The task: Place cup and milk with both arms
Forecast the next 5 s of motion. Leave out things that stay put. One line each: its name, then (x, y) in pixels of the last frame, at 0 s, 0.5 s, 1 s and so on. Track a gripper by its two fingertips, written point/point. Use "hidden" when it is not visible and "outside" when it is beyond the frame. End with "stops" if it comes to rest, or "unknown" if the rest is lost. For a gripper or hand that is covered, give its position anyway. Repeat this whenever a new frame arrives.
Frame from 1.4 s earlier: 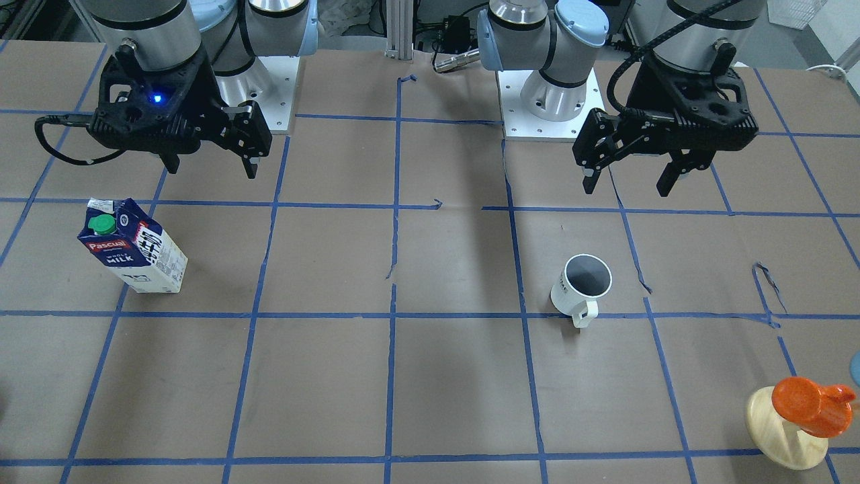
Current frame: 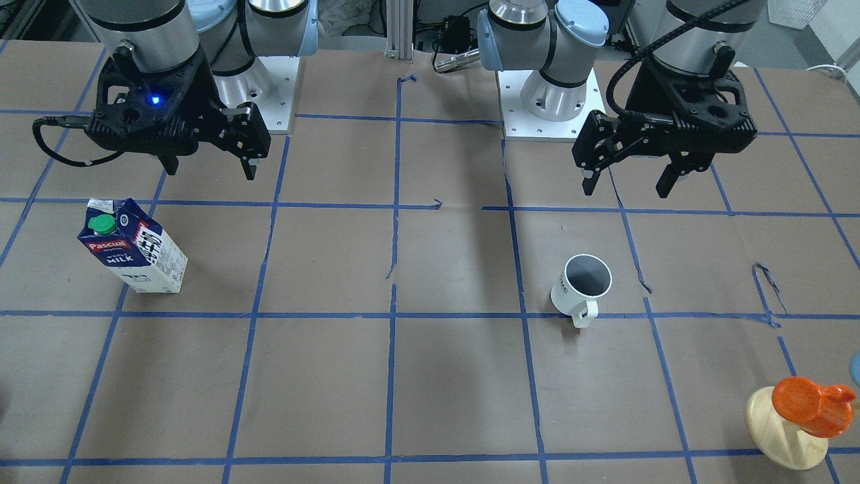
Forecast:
white mug: (580, 288) (580, 288) (580, 288) (580, 288) (580, 288) (580, 288) (568, 291) (556, 294) (536, 298) (487, 302) (437, 306)
robot's left gripper: (656, 194)/(588, 192) (655, 193)/(588, 191) (657, 196)/(591, 194) (679, 226)/(620, 230) (667, 269)/(616, 271) (640, 279)/(597, 281) (615, 287)/(590, 288) (596, 290)/(591, 290) (556, 292)/(554, 292) (473, 282)/(471, 282) (436, 279)/(434, 279)
robot's right gripper: (249, 175)/(177, 170) (249, 175)/(177, 170) (249, 175)/(176, 170) (232, 182)/(159, 178) (125, 200)/(54, 194) (126, 225)/(64, 222) (146, 238)/(87, 236) (134, 240)/(73, 237) (124, 230)/(62, 228) (145, 225)/(88, 223) (135, 225)/(98, 223)

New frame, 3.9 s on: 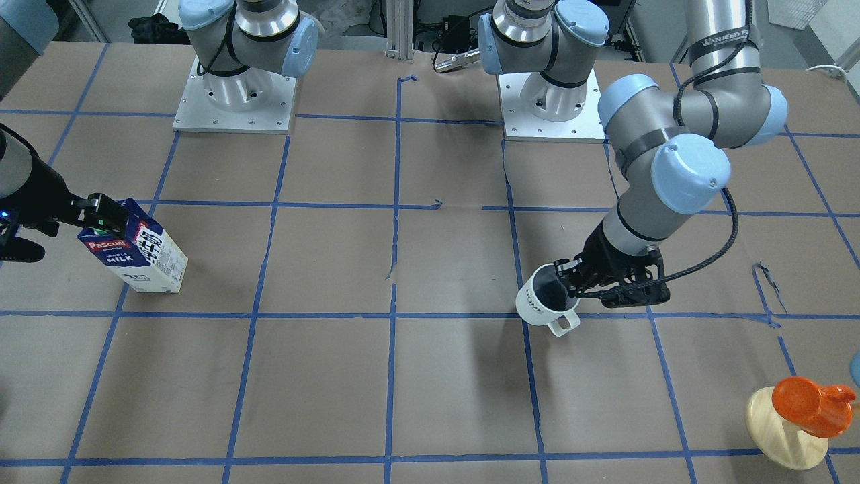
white mug: (547, 297) (498, 301) (448, 305) (399, 309) (394, 320) stops
blue and white milk carton: (136, 249) (132, 249) (128, 250) (124, 250) (101, 266) (162, 291) (225, 304) (268, 301) (312, 299) (339, 297) (339, 297)
robot's left gripper: (573, 292)/(571, 292) (489, 286)/(487, 286) (441, 278)/(439, 278) (421, 292)/(419, 293) (416, 308)/(414, 308) (444, 300)/(415, 304) (558, 269)/(499, 271) (614, 234)/(553, 234) (622, 237)/(559, 237) (624, 238)/(561, 238) (631, 231)/(566, 231)
robot's right gripper: (120, 233)/(57, 230) (144, 225)/(86, 223) (140, 225)/(93, 223) (123, 225)/(98, 223) (98, 246)/(70, 244) (166, 275)/(136, 272) (277, 269)/(250, 266) (338, 261)/(313, 258) (348, 267)/(319, 264) (356, 268)/(298, 263) (310, 225)/(245, 220)

